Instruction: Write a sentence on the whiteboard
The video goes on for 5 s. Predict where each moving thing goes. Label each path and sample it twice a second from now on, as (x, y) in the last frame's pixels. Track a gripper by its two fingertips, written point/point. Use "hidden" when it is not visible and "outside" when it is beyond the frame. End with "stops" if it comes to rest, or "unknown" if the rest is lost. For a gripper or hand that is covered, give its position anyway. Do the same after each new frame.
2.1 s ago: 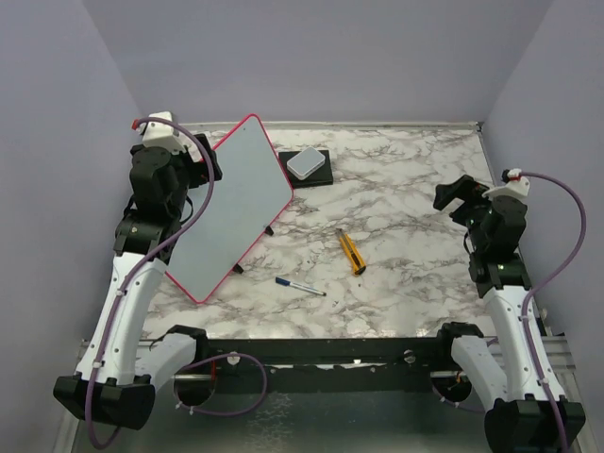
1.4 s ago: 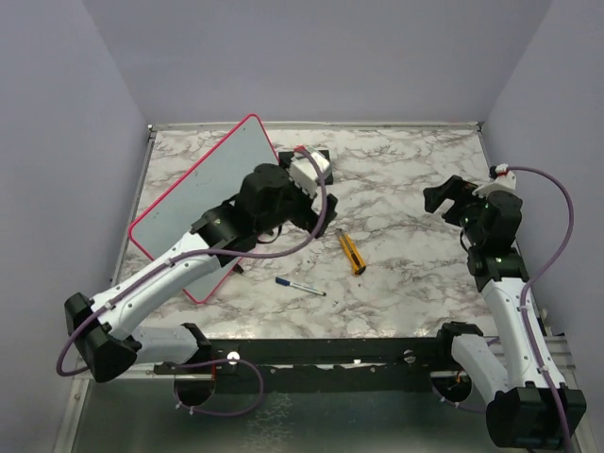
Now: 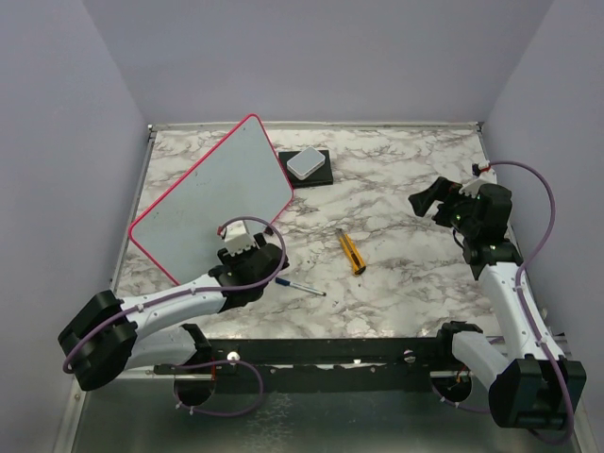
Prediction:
red-framed whiteboard: (219, 210) (219, 210) (219, 210) (218, 210) (219, 209) (224, 204) (229, 200) (238, 194) (246, 191) stops
robot's left gripper: (244, 261)/(265, 252) (237, 268)/(255, 258) (233, 272)/(245, 265) (231, 269)/(236, 266) (230, 267)/(234, 265) (234, 263)/(238, 261) (238, 260)/(242, 259) (245, 255)/(250, 254) (250, 253)/(254, 252) (252, 255)/(268, 254) (273, 268)/(297, 273)

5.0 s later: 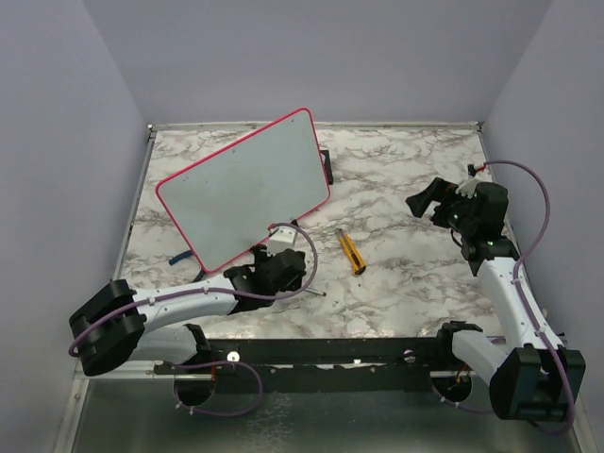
robot's left gripper: (272, 268)/(296, 273) (287, 276)/(309, 291) (297, 273)/(316, 292) (299, 271)/(313, 282) (301, 252)/(310, 256) (294, 248)/(315, 256) (280, 267)/(292, 272) (280, 275)/(289, 279) (282, 279)/(290, 282) stops
robot's right gripper: (409, 199)/(435, 207) (408, 199)/(435, 207) (408, 200)/(434, 208) (408, 202)/(434, 210) (409, 203)/(436, 211) (408, 206)/(435, 213) (407, 206)/(432, 213) (407, 206)/(432, 214) (406, 207)/(431, 215) (406, 207)/(431, 215) (397, 211)/(419, 216)

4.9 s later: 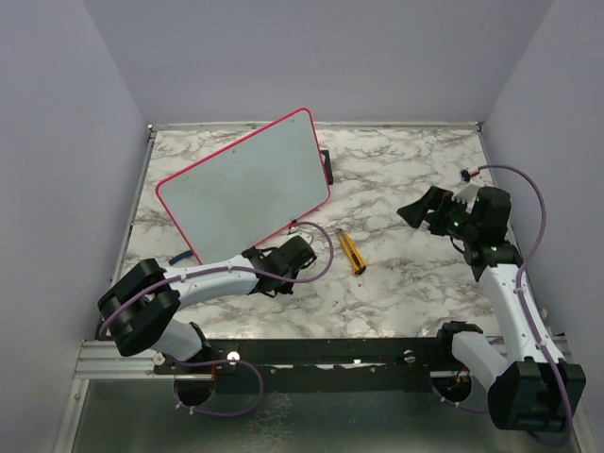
white marker pen: hidden (314, 260) (338, 267) (338, 267) (338, 267) (338, 267) (336, 260) (336, 233) (337, 212) (329, 219) (329, 222)
blue marker cap: hidden hidden (320, 280) (320, 280) (320, 281) (320, 281) hidden hidden (320, 203) (310, 212) (308, 213)
robot's left gripper: (284, 283)/(286, 284) (302, 272)/(304, 274) (316, 283)/(317, 285) (316, 283)/(317, 285) (316, 284)/(317, 286) (316, 285)/(317, 287) (297, 254)/(318, 280) (293, 220)/(317, 216) (296, 213)/(307, 197) (302, 211)/(307, 200) (304, 208)/(306, 204)
robot's right gripper: (399, 210)/(422, 215) (370, 233)/(378, 233) (341, 263)/(344, 261) (337, 269)/(339, 268) (335, 270)/(337, 269) (335, 271)/(335, 271) (335, 262)/(336, 261) (344, 222)/(345, 222) (341, 213)/(342, 212) (330, 217)/(331, 216) (326, 219)/(328, 218)

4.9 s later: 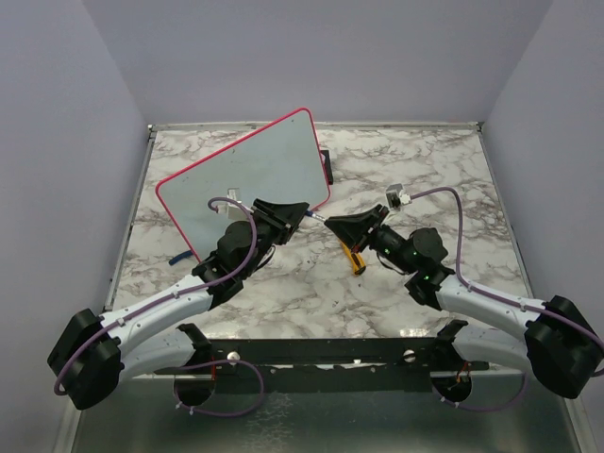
white marker pen: (329, 222) (327, 223) (322, 224) (319, 226) (328, 226) (347, 219) (366, 217) stops
blue marker cap: (309, 213) (306, 214) (302, 217) (299, 219) (282, 210) hidden hidden hidden hidden (291, 292) (291, 292)
robot's left gripper: (304, 209)/(306, 203) (301, 207)/(302, 205) (296, 211)/(296, 208) (294, 213)/(294, 210) (272, 201)/(272, 198) (281, 201)/(283, 199) (301, 262)/(305, 263) (294, 285)/(297, 286) (291, 285)/(300, 289) (288, 263)/(317, 276) (271, 178)/(306, 186)
robot's right gripper: (327, 219)/(328, 218) (325, 220)/(326, 218) (323, 222)/(324, 221) (321, 225)/(323, 223) (328, 225)/(329, 223) (348, 217)/(350, 217) (371, 211)/(374, 210) (365, 217)/(367, 217) stops

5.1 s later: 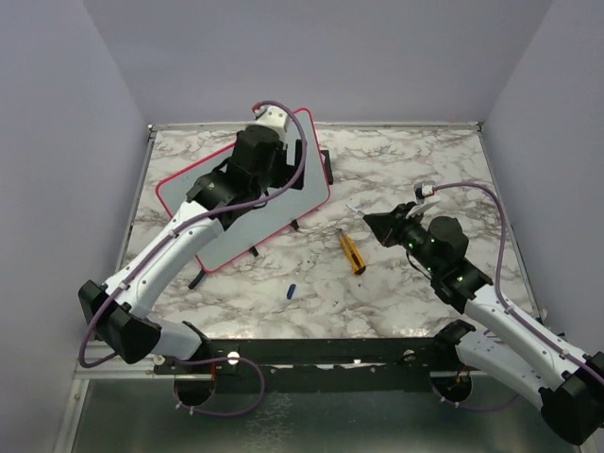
white marker pen: (368, 217) (361, 218) (327, 214) (272, 215) (243, 205) (223, 206) (217, 205) (215, 205) (216, 208) (222, 214) (226, 210)
robot's left gripper: (263, 161)/(300, 168) (161, 117)/(200, 108) (101, 176)/(135, 152) (105, 204)/(135, 179) (103, 210)/(132, 183) (110, 217)/(138, 192) (113, 214)/(141, 190) stops
robot's right gripper: (366, 215)/(368, 215) (358, 215)/(360, 215) (327, 214)/(328, 212) (269, 216)/(271, 214) (242, 206)/(244, 204) (222, 207)/(224, 205) (214, 206)/(216, 204) (213, 206)/(214, 204) (214, 207)/(216, 205) (218, 214)/(220, 211) (224, 212)/(226, 210)

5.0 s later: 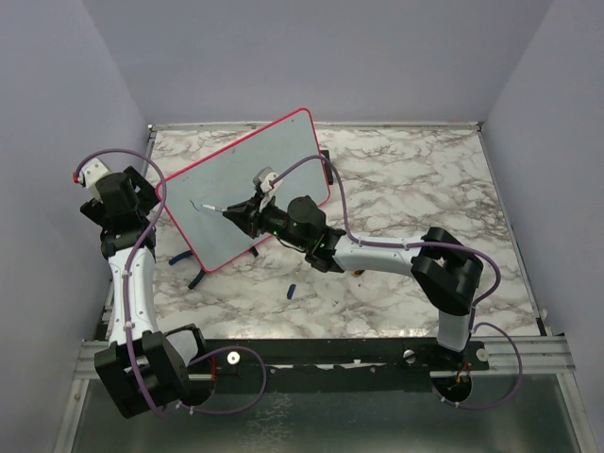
white marker pen: (226, 210) (224, 202) (222, 201) (222, 206) (222, 216) (220, 225) (223, 228) (230, 224) (234, 214) (233, 207) (227, 209)
robot's right gripper: (224, 211)/(226, 209) (221, 202)/(223, 200) (220, 204)/(222, 202) (219, 205)/(221, 203) (219, 216)/(220, 214) (216, 225)/(218, 223) (219, 231)/(220, 229) (226, 224)/(228, 222) (234, 212)/(235, 210) (229, 206)/(231, 204) (226, 206)/(227, 204)

